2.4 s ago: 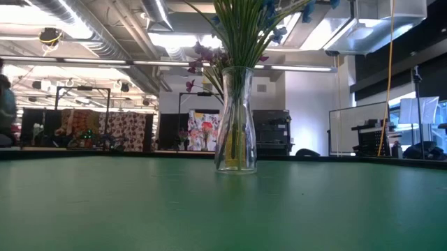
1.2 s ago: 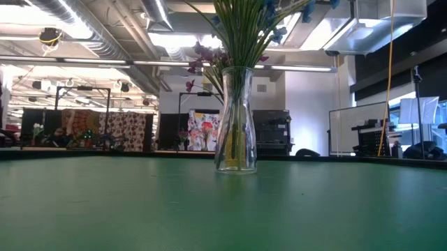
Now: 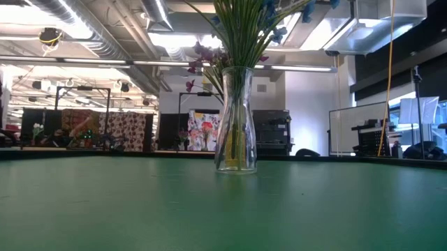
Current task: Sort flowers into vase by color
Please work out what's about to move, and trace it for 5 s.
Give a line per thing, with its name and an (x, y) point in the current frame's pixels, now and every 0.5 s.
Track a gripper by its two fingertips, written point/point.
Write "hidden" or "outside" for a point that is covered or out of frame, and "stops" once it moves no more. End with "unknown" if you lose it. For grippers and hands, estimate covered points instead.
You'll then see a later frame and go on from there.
clear glass vase: (236, 121) (236, 121) (236, 121) (236, 121) (236, 121) (236, 121) (236, 121) (240, 121) (244, 120) (248, 120) (250, 120)
robot's right gripper: outside outside outside outside outside outside outside outside outside (270, 24)/(270, 24) (271, 0)/(265, 13)

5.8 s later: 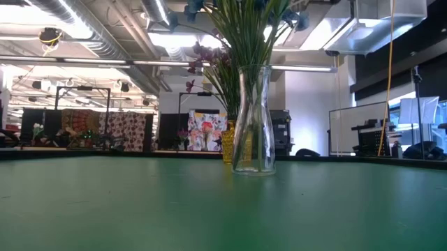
robot's left gripper: outside outside outside (156, 9)/(156, 9) (123, 1)/(123, 1) (123, 47)/(123, 47) (119, 65)/(119, 65) (117, 81)/(117, 81) stops
robot's right gripper: outside outside outside (369, 7)/(369, 7) (363, 31)/(363, 31) (364, 36)/(364, 36) (363, 57)/(363, 57) (357, 63)/(356, 63) stops

